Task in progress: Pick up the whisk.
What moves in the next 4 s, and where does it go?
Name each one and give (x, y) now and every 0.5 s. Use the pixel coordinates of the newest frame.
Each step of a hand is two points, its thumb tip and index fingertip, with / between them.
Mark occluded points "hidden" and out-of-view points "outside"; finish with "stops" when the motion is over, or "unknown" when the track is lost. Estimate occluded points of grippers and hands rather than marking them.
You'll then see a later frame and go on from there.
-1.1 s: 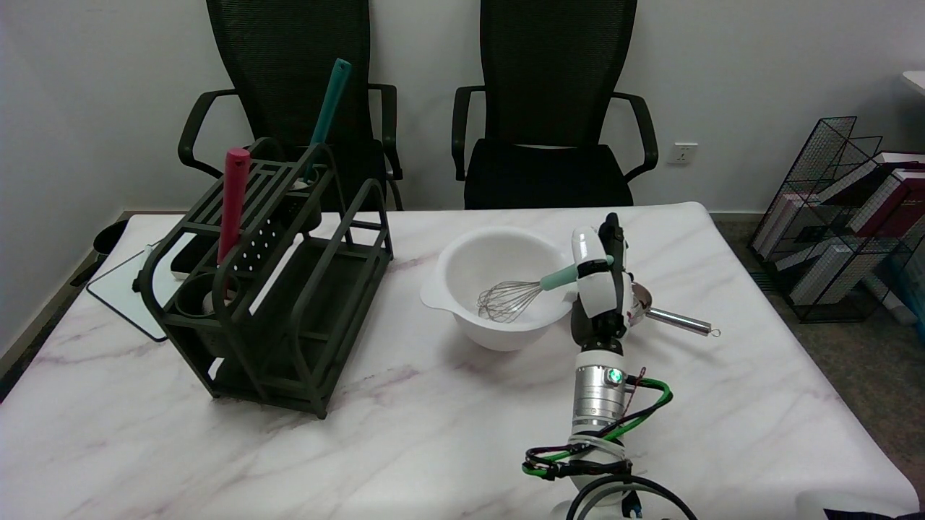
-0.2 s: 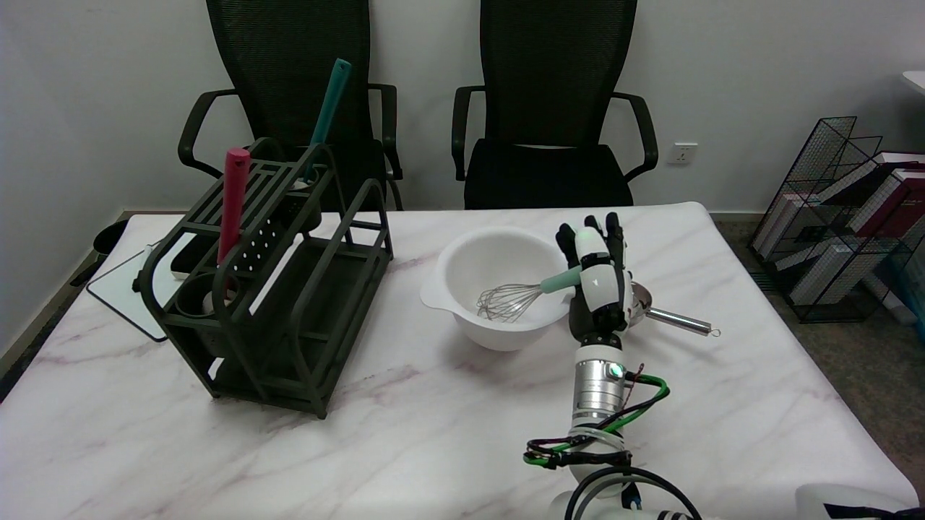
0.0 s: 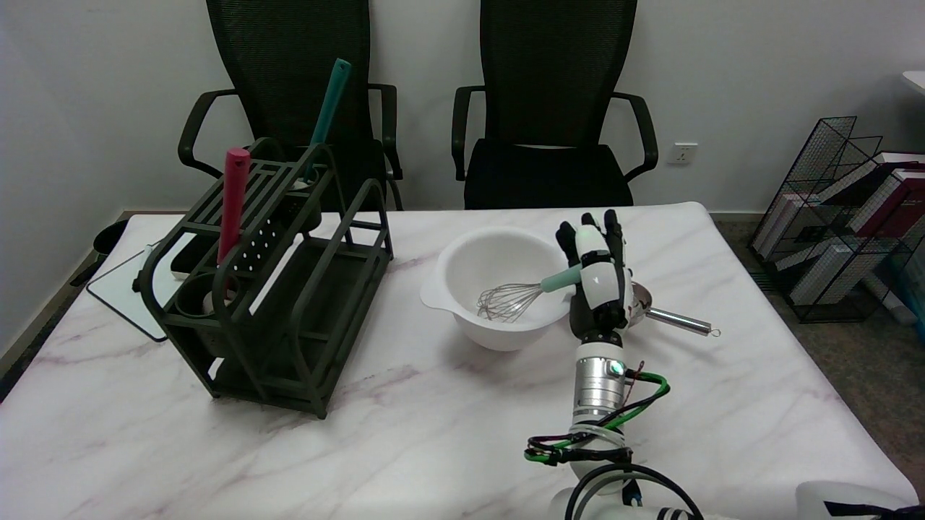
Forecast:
wire whisk with mint green handle: (529, 293) (530, 293) (533, 294) (535, 294) (538, 295) (545, 293) (532, 285) (530, 265) (589, 235)
five-fingered robot hand: (587, 230)/(610, 214) (584, 227)/(565, 234) (586, 226)/(568, 247) (589, 226)/(572, 260) (591, 225)/(575, 273) (593, 217)/(580, 267) (589, 200)/(576, 253) (596, 173)/(583, 230) (678, 143)/(657, 201)

